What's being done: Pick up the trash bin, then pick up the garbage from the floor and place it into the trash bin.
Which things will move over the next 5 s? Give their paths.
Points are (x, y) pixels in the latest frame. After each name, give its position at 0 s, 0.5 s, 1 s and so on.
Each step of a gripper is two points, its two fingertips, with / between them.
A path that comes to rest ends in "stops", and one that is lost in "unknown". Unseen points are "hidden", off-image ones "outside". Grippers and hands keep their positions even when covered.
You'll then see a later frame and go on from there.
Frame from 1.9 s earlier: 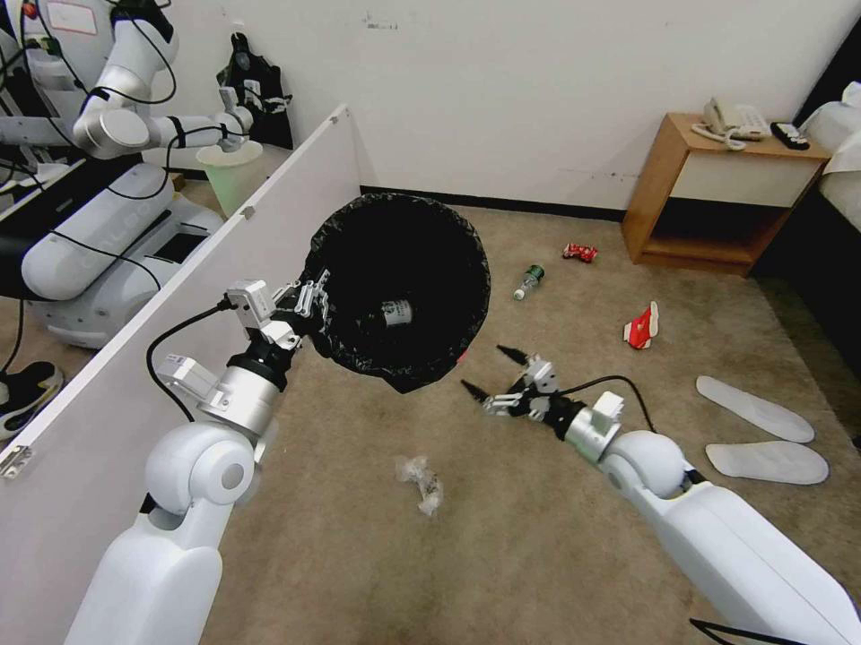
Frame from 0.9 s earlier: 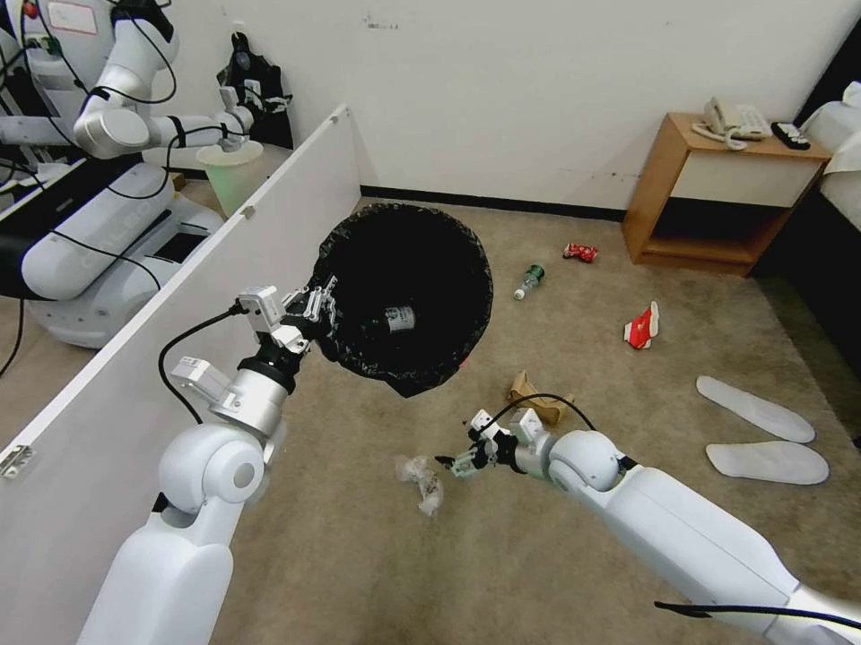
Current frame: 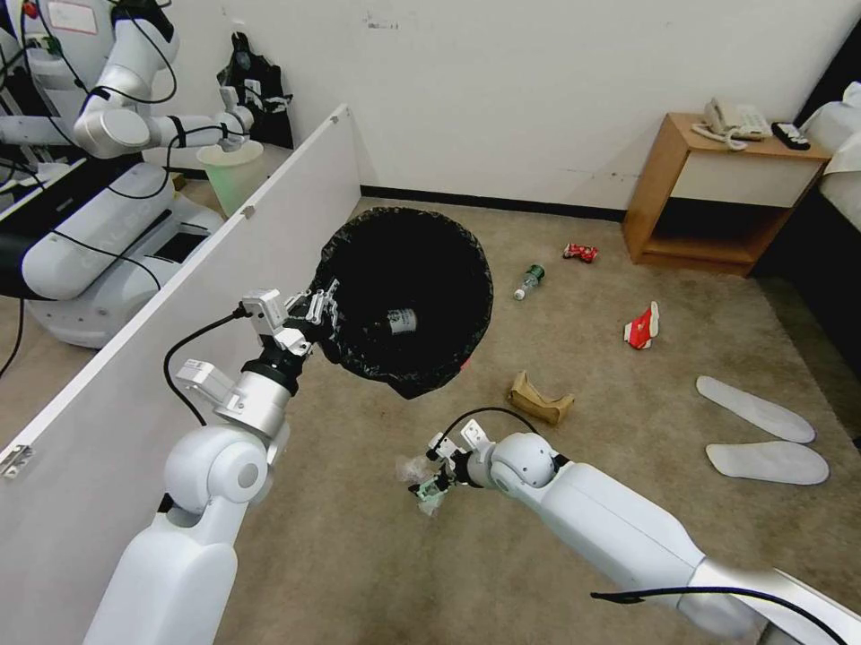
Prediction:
trash bin with black liner: (404, 301) (408, 301) (412, 302) (413, 305) (413, 306) (414, 308) (414, 310) (415, 312) (416, 318) (413, 324) (414, 333)
crumpled clear plastic wrap: (421, 482) (421, 482) (421, 482) (421, 481) (423, 476) (449, 454) (492, 421) (535, 387) (572, 341) (587, 279) (577, 221)
robot's left gripper: (338, 267)/(340, 267) (346, 268)/(348, 268) (347, 270)/(349, 270) (348, 273)/(350, 273) (347, 273)/(349, 273) (347, 276)/(349, 276) (345, 275)/(347, 275) (349, 275)/(351, 275) (355, 283)/(357, 283) (353, 289)/(355, 289) (355, 295)/(357, 295)
robot's right gripper: (441, 456)/(412, 488) (443, 456)/(414, 486) (435, 455)/(406, 484) (436, 460)/(412, 484) (427, 465)/(418, 473) (424, 466)/(424, 466) (470, 434)/(470, 434) (532, 382)/(532, 382) (569, 349)/(569, 349) (586, 280)/(586, 281) (580, 211)/(580, 212)

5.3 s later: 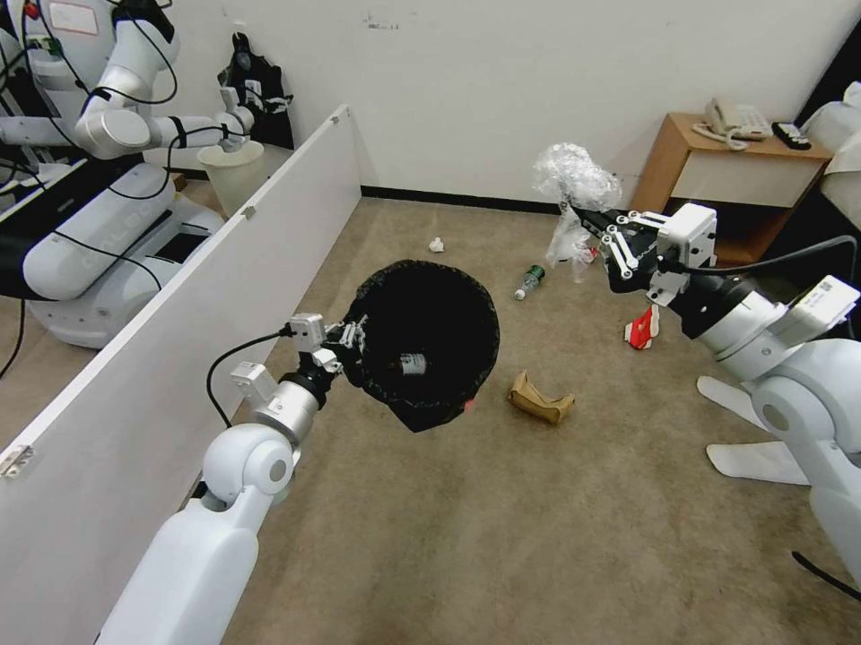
trash bin with black liner: (422, 343) (456, 365) (489, 387) (495, 392) (495, 392) (500, 395) (504, 397) stops
crumpled clear plastic wrap: (574, 202) (535, 238) (517, 298) (523, 324) (534, 341) (514, 355) (504, 374) (494, 393) (487, 409) (493, 414) (499, 419)
robot's left gripper: (368, 307)/(370, 307) (402, 324)/(404, 325) (440, 342)/(442, 342) (448, 350)/(450, 350) (446, 349)/(448, 349) (453, 350)/(455, 351) (463, 355)/(465, 355) stops
robot's right gripper: (573, 201)/(573, 201) (536, 233)/(535, 234) (516, 292)/(515, 292) (533, 334)/(533, 335) (532, 335)/(532, 335) (514, 351)/(514, 352) (507, 358)/(507, 359) (511, 359)/(502, 375) (523, 359)/(497, 405) (538, 370)/(502, 418) (539, 373)/(501, 415)

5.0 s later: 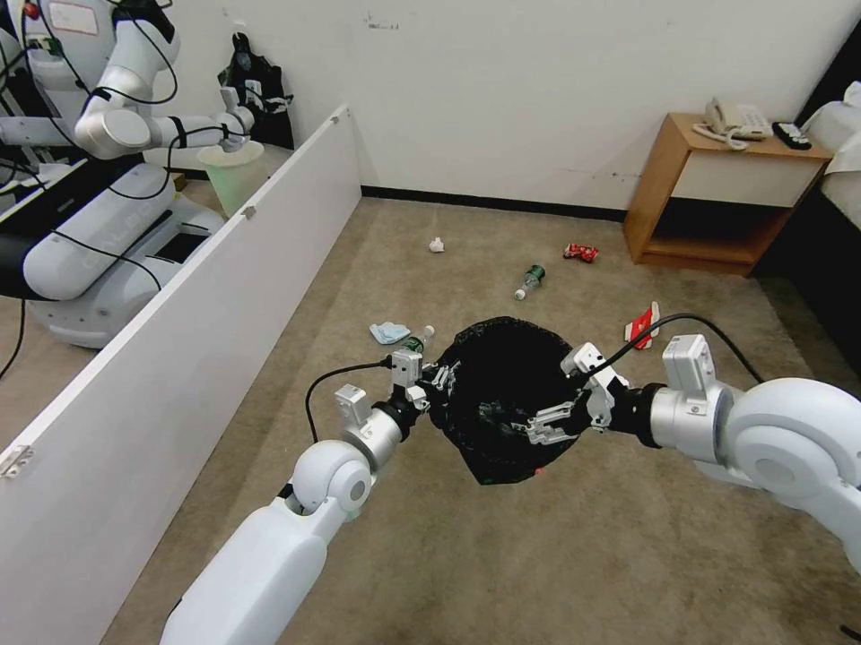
trash bin with black liner: (509, 398) (505, 398) (474, 356) (392, 284) (362, 267) (344, 262) (338, 266) (339, 265) stops
crumpled clear plastic wrap: (499, 419) (496, 423) (468, 384) (391, 317) (362, 301) (346, 297) (342, 300) (342, 298) (346, 298) stops
white slipper: hidden hidden (768, 462) (768, 462) (768, 462) (768, 462) (768, 462) (739, 443) (724, 434) (724, 434) (717, 431)
robot's left gripper: (461, 353)/(463, 354) (460, 355)/(462, 356) (420, 314)/(422, 315) (319, 241)/(321, 241) (286, 225)/(289, 226) (279, 225)/(282, 226) (271, 231)/(273, 231) stops
robot's right gripper: (539, 373)/(501, 415) (535, 375)/(492, 392) (555, 285)/(507, 316) (717, 120)/(630, 166) outside/(766, 144) outside/(829, 159) outside/(798, 183) outside/(787, 184) outside/(783, 182) outside/(793, 174) outside/(779, 179)

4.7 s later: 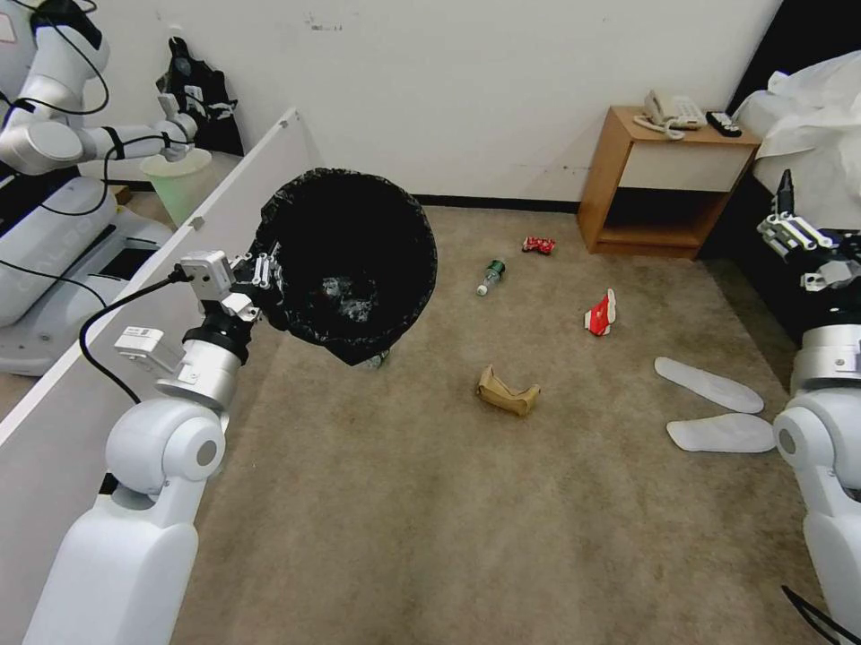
white slipper: (724, 434) (714, 429) (709, 429) (704, 429) (698, 428) (678, 425) (679, 427) (690, 446) (700, 465) (716, 496) (733, 528)
robot's right gripper: outside/(789, 175) outside/(778, 179) outside/(768, 182) outside/(761, 182) (859, 186)/(755, 184) (859, 184)/(756, 182) (858, 182)/(755, 180) (854, 183)/(753, 180) stops

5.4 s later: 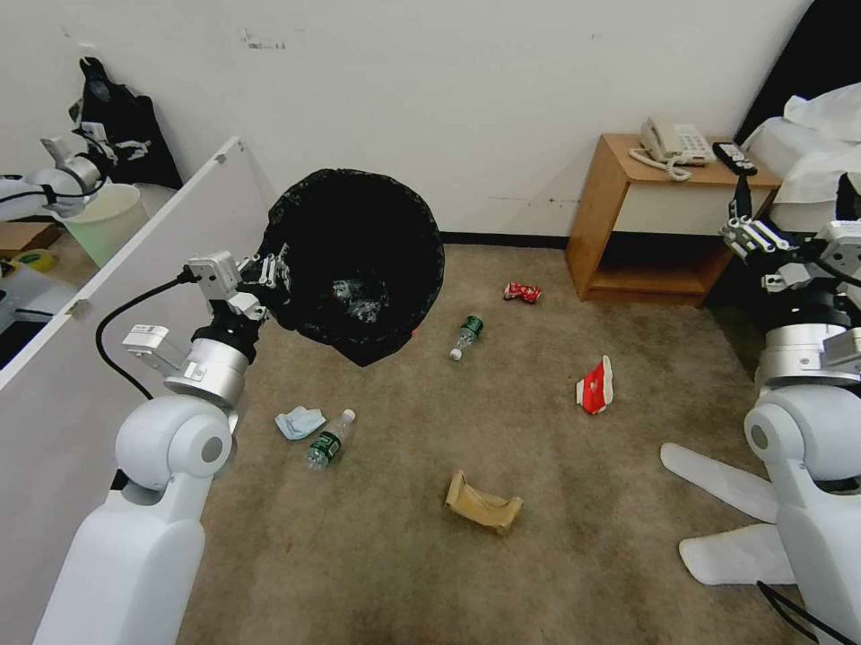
trash bin with black liner: (354, 265) (354, 265) (354, 267) (347, 271) (340, 274) (336, 274) (334, 273) stops
crumpled clear plastic wrap: (359, 300) (360, 300) (361, 302) (355, 306) (351, 307) (348, 308) stops
robot's left gripper: (284, 231)/(287, 231) (285, 232)/(287, 232) (286, 234)/(288, 234) (283, 238)/(285, 238) (272, 242)/(274, 242) (269, 243)/(271, 243) stops
robot's right gripper: (846, 181)/(746, 179) (833, 207)/(741, 200) (767, 287)/(695, 269) (703, 356)/(641, 340) (673, 402)/(615, 388) (690, 446)/(632, 427) (700, 468)/(642, 446) (723, 473)/(666, 446) (735, 485)/(679, 456) (753, 498)/(697, 467) (765, 513)/(709, 479)

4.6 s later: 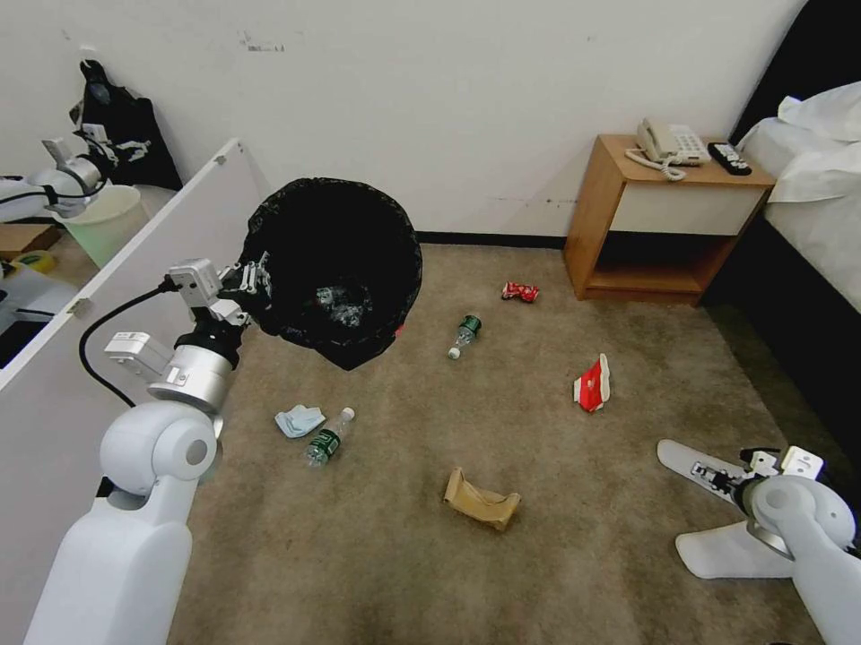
robot's right gripper: (755, 500)/(699, 468) (767, 516)/(711, 482) (776, 526)/(721, 488) (785, 539)/(731, 500) (779, 543)/(726, 502) (781, 553)/(729, 512) (788, 561)/(736, 518) (780, 572)/(729, 529) (769, 569)/(719, 527) (759, 563)/(725, 535) (743, 549)/(736, 543)

